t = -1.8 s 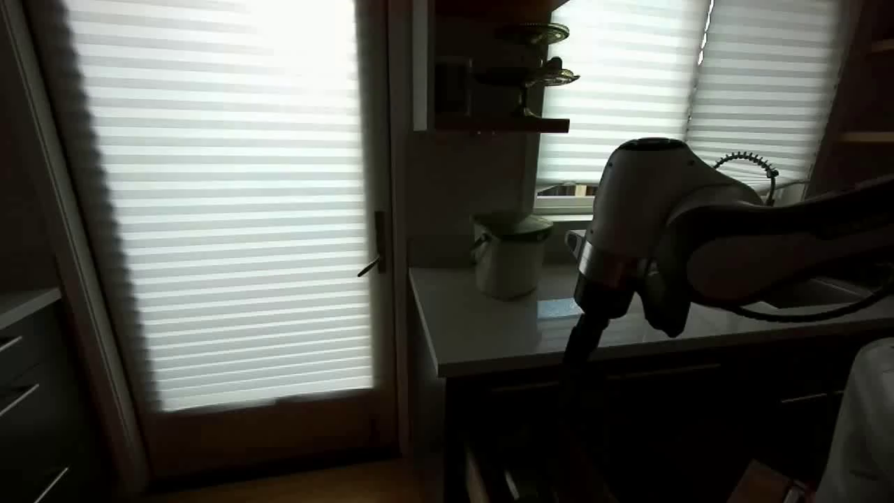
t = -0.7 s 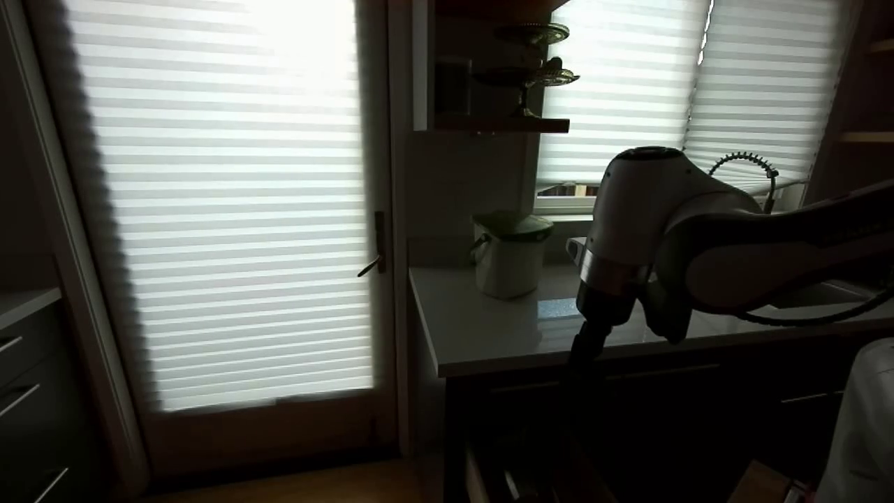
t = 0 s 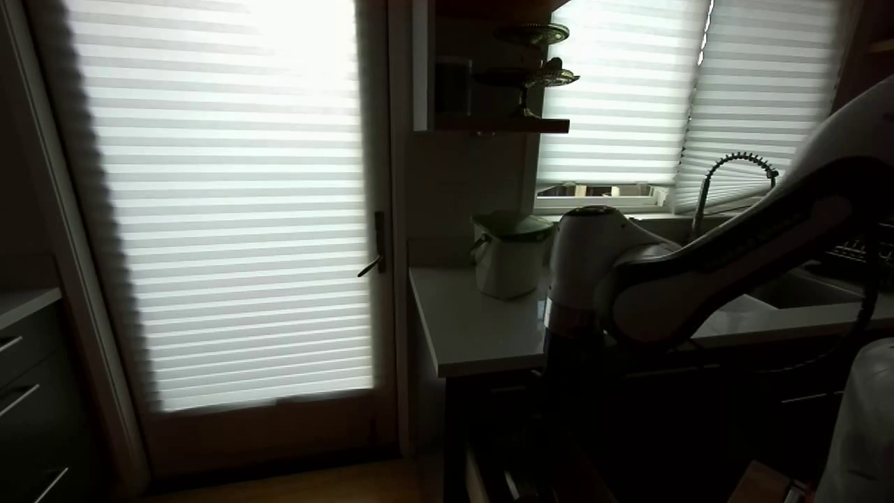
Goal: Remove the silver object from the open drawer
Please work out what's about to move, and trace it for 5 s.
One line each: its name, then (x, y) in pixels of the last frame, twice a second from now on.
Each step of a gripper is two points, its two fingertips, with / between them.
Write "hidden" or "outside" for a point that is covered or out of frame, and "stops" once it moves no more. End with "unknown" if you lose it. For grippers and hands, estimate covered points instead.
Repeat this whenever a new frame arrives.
gripper: (575, 404)/(541, 425) (552, 440)/(510, 448) (554, 452)/(511, 460) (553, 452)/(511, 459) (550, 449)/(507, 454) (550, 458)/(508, 464) (546, 476)/(507, 485) (539, 482)/(501, 490) (534, 479)/(498, 486) (534, 479)/(499, 486) (538, 485)/(503, 494)

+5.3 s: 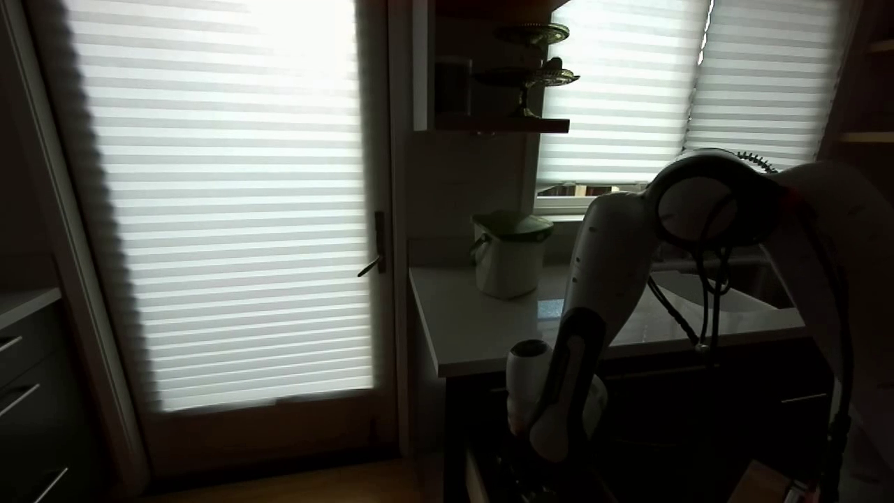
silver metal bottle: (535, 493) (541, 484) (555, 486) (565, 486) (540, 460) (514, 434) (493, 419) (484, 400) (497, 363) (515, 333) (520, 312)
gripper: (548, 485)/(512, 496) (560, 478)/(524, 492) (570, 483)/(534, 501) (586, 487)/outside (566, 462)/(537, 485) (523, 421)/(493, 436) (511, 416)/(486, 437) (498, 401)/(475, 421) (517, 360)/(489, 368) (532, 338)/(499, 336) (539, 320)/(502, 311)

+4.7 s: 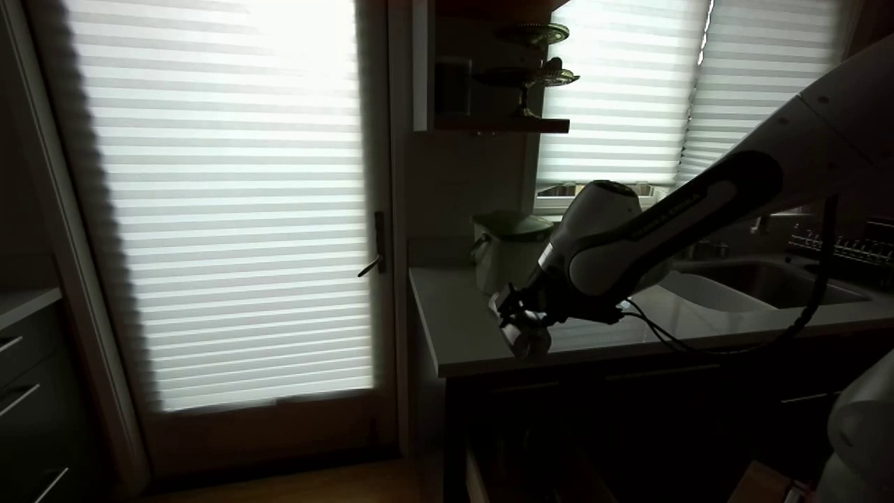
silver metal bottle: (520, 323) (521, 303) (517, 299) (521, 294) (516, 300) (508, 309) stops
gripper: (537, 331)/(502, 326) (535, 311)/(499, 300) (529, 309)/(494, 297) (534, 303)/(500, 292) (531, 310)/(499, 298) (523, 318)/(493, 306) (521, 318)/(492, 307) (522, 317)/(492, 306) (523, 317)/(492, 306) (523, 315)/(492, 304) (525, 309)/(495, 298)

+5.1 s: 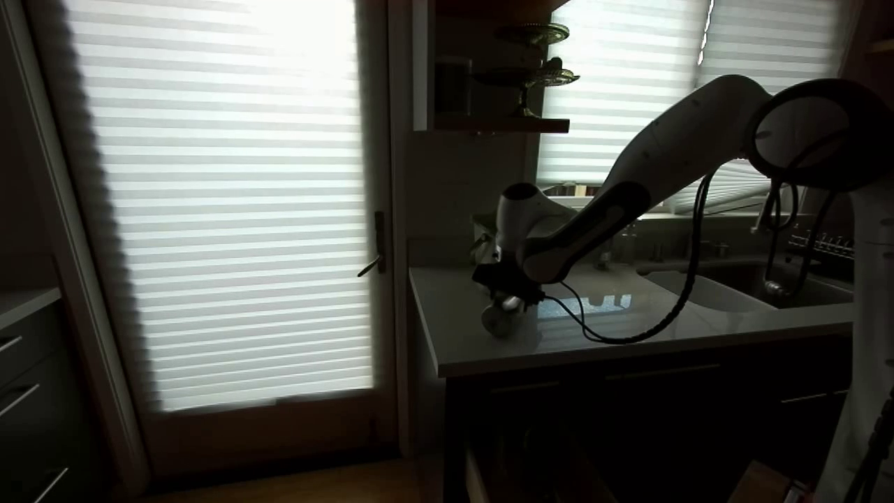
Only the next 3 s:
gripper: (525, 308)/(495, 297) (527, 300)/(497, 288) (530, 291)/(498, 281) (527, 286)/(494, 276) (525, 283)/(491, 273) (532, 269)/(495, 263) (573, 252)/(534, 257)

